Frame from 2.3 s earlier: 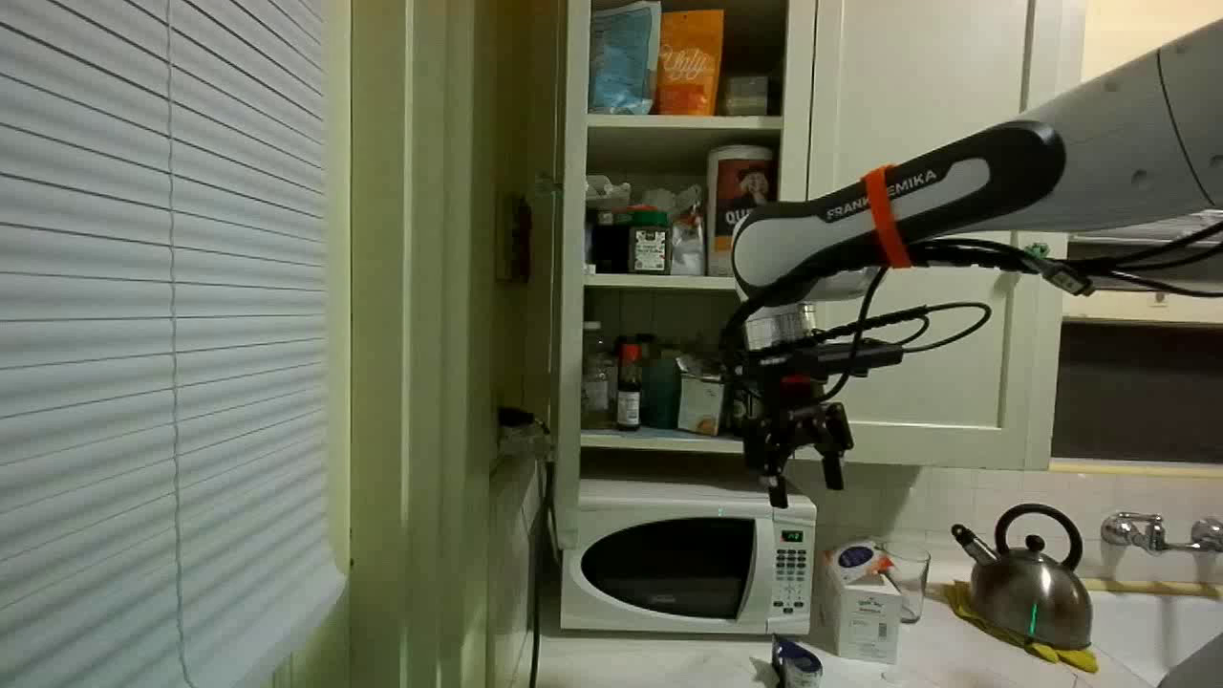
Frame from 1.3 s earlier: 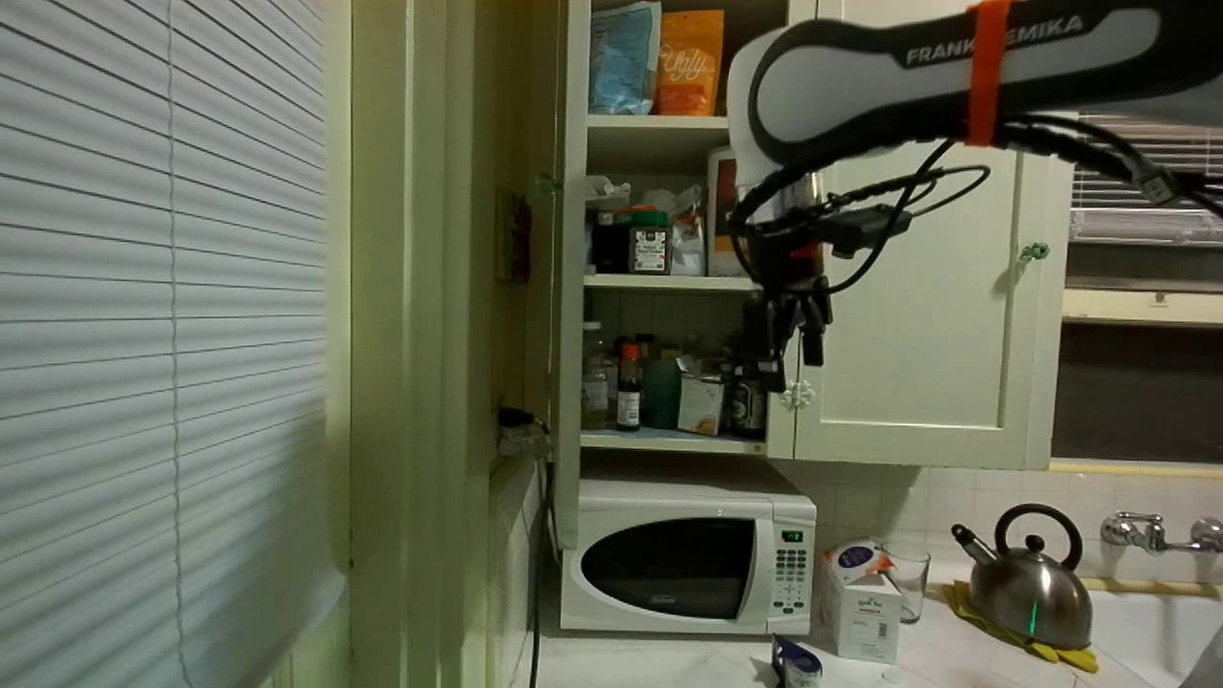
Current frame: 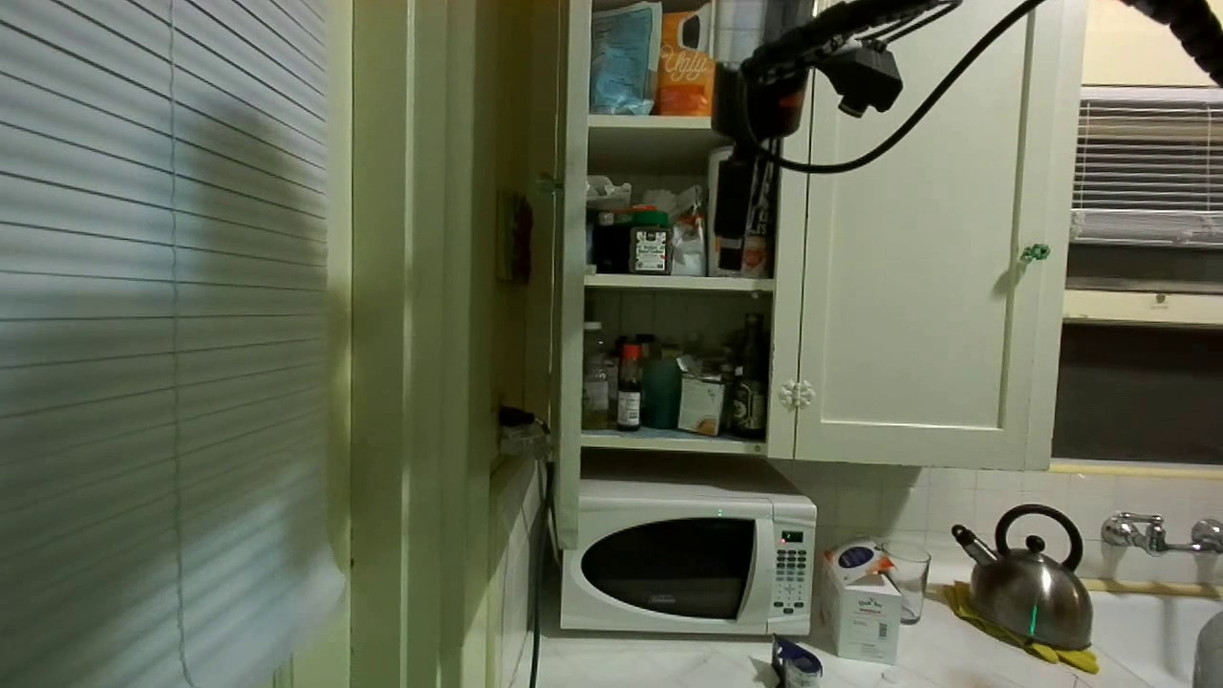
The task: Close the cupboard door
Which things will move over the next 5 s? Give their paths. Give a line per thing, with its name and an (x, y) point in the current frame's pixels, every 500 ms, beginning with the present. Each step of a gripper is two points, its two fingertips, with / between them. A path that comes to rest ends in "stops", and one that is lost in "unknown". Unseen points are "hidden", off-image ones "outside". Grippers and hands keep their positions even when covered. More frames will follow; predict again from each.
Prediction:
cream cupboard door with green knob: (568, 245) (568, 245) (568, 245) (568, 245) (571, 244) (579, 243) (600, 241) (632, 239) (655, 235) (662, 232) (667, 230)
gripper: (745, 229)/(729, 267) (647, 89)/(635, 134) (576, 48)/(572, 76) (525, 55)/(525, 56) (531, 48)/(531, 49) (572, 52)/(572, 53) (614, 57)/(614, 58) (663, 81)/(663, 81) (720, 96)/(720, 97) (732, 107)/(732, 108) (743, 113)/(743, 114)

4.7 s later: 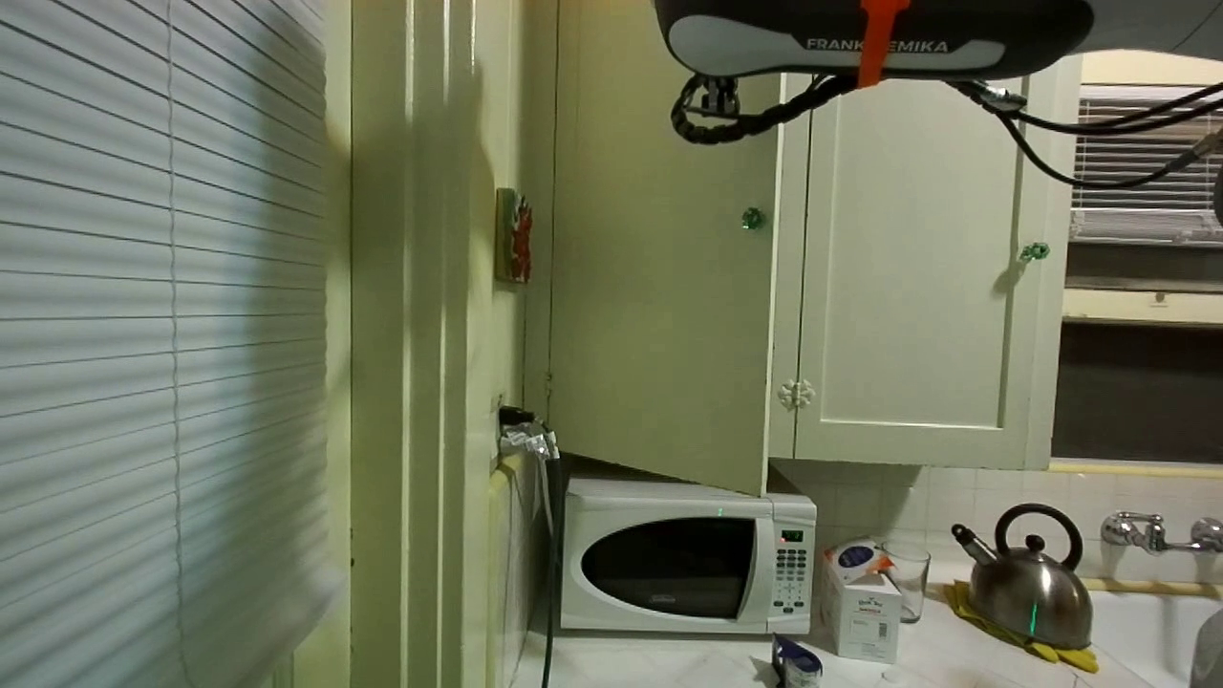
gripper: (732, 108)/(732, 109) (753, 121)/(753, 122) (764, 136)/(764, 137) (777, 151)/(777, 151) (777, 160)/(777, 160) (774, 177)/(773, 178) (767, 185)/(767, 186) (768, 187)/(767, 187) (769, 188)/(768, 188) (818, 183)/(814, 193) (948, 195)/(943, 217)

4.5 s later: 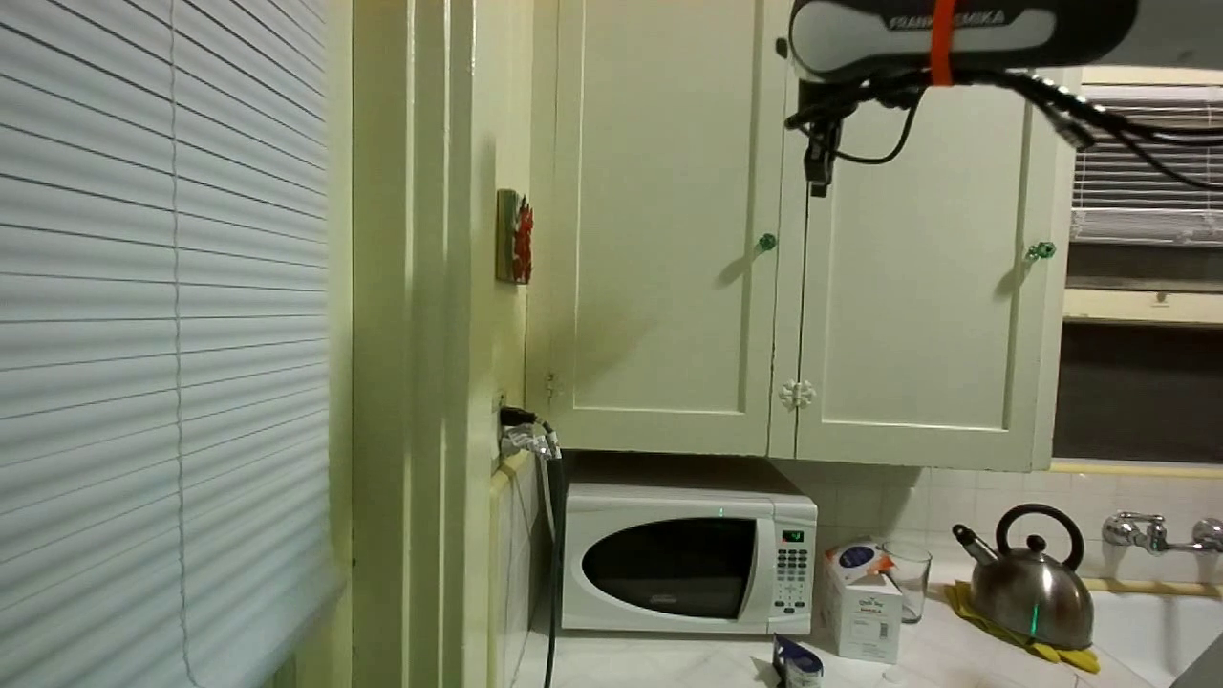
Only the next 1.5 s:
gripper: (825, 181)/(821, 192) (956, 200)/(951, 222) (1005, 334)/(987, 369) (952, 471)/(923, 514)

